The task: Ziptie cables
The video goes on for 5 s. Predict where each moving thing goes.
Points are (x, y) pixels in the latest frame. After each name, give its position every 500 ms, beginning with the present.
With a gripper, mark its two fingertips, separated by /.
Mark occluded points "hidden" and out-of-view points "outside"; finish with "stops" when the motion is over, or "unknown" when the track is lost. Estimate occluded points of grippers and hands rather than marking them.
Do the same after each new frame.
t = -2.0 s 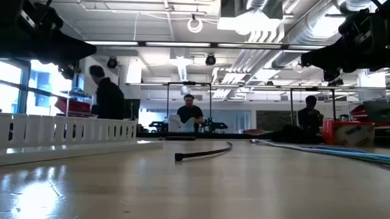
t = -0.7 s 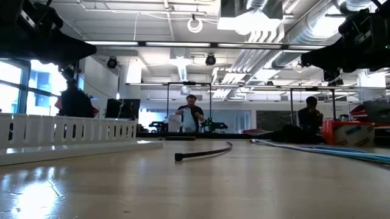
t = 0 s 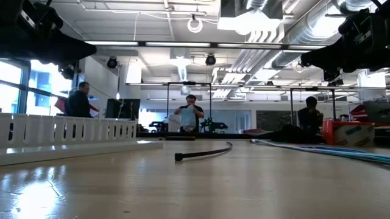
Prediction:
white slotted cable duct: (66, 130) (66, 130) (66, 130) (66, 130) (65, 130) (61, 123) (63, 107) (63, 113) (56, 125) (54, 132) (54, 132)
robot's left gripper: (97, 50)/(97, 50) (101, 32)/(101, 32) (121, 78)/(122, 77) (98, 118)/(107, 116) (71, 145)/(79, 146) (64, 129)/(64, 129) (88, 114)/(88, 114) (93, 118)/(93, 118) (77, 128)/(79, 129) (102, 100)/(109, 100) (124, 76)/(131, 70)

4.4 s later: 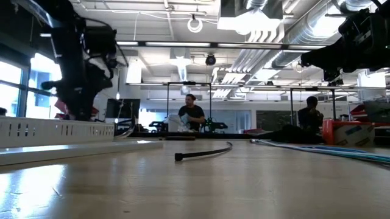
robot's left gripper: (85, 114)/(93, 114) (121, 74)/(128, 70) (146, 94)/(153, 87) (142, 86)/(149, 84) (165, 108)/(176, 106) (127, 125)/(145, 125) (105, 132)/(127, 131) (88, 159)/(111, 162) (95, 159)/(102, 158) (81, 128)/(90, 128) (73, 144)/(84, 147)

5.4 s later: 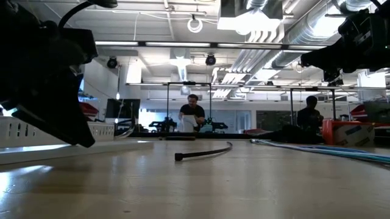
long white duct cover: (71, 150) (70, 150) (70, 150) (69, 149) (71, 148) (68, 131) (74, 136) (78, 141) (81, 146) (80, 126) (81, 133)
robot's left gripper: (79, 143)/(91, 144) (83, 135)/(92, 144) (69, 133)/(89, 138) (56, 159)/(78, 164) (58, 155)/(76, 156) (80, 125)/(98, 126) (99, 108)/(108, 112) (124, 105)/(134, 105) (108, 154)/(114, 154) (100, 120)/(100, 120) (103, 87)/(103, 87)

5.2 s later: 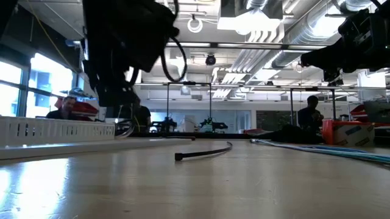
long white duct cover: (82, 148) (82, 148) (82, 148) (83, 148) (82, 146) (75, 139) (67, 133) (62, 143) stops
robot's left gripper: (108, 104)/(108, 104) (130, 89)/(137, 90) (130, 124)/(149, 125) (122, 147)/(142, 150) (117, 157)/(131, 159) (102, 136)/(111, 137) (84, 128)/(91, 129) (79, 111)/(94, 115) (167, 77)/(177, 69) (191, 98)/(206, 88) (174, 59)/(185, 35)

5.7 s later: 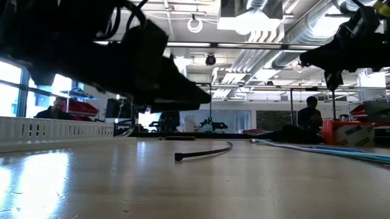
black zip tie: (206, 153) (206, 153) (206, 153) (206, 153) (206, 153) (204, 149) (214, 117) (291, 57) (327, 44) (327, 44) (322, 43)
robot's left gripper: (199, 108)/(207, 102) (177, 102)/(182, 94) (163, 78)/(171, 65) (148, 63)/(153, 45) (141, 64)/(147, 46) (141, 64)/(147, 47) (140, 61)/(146, 43) (206, 25)/(218, 8) (298, 23)/(321, 10) (326, 50)/(353, 45) (316, 67)/(317, 67)
robot's right gripper: (299, 57)/(299, 57) (296, 48)/(296, 48) (310, 26)/(310, 26) (252, 47)/(241, 52) (196, 141)/(184, 136) (179, 164)/(177, 162) (166, 101)/(166, 101) outside outside outside outside

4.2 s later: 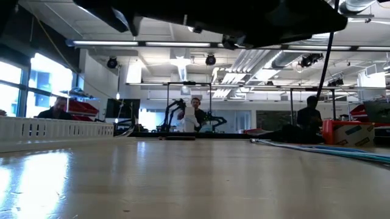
black zip tie: (330, 45) (325, 43) (332, 61) (321, 77) (277, 74) (269, 108) (260, 141) (246, 153) (235, 161) stops
robot's left gripper: (318, 34)/(347, 25) (332, 53)/(345, 51) (301, 83)/(301, 83) (247, 128)/(248, 130) (177, 64)/(180, 67) (192, 75)/(196, 77) (195, 81)/(199, 83) (195, 81)/(199, 83) (196, 81)/(200, 83) (194, 104)/(198, 106) (194, 111)/(198, 113)
robot's right gripper: outside outside outside (295, 26)/(295, 26) (286, 17)/(286, 17) (267, 92)/(267, 92) (258, 117)/(258, 116) (276, 132)/(244, 116) (248, 85)/(233, 71) (283, 76)/(271, 72) (292, 84)/(283, 82)

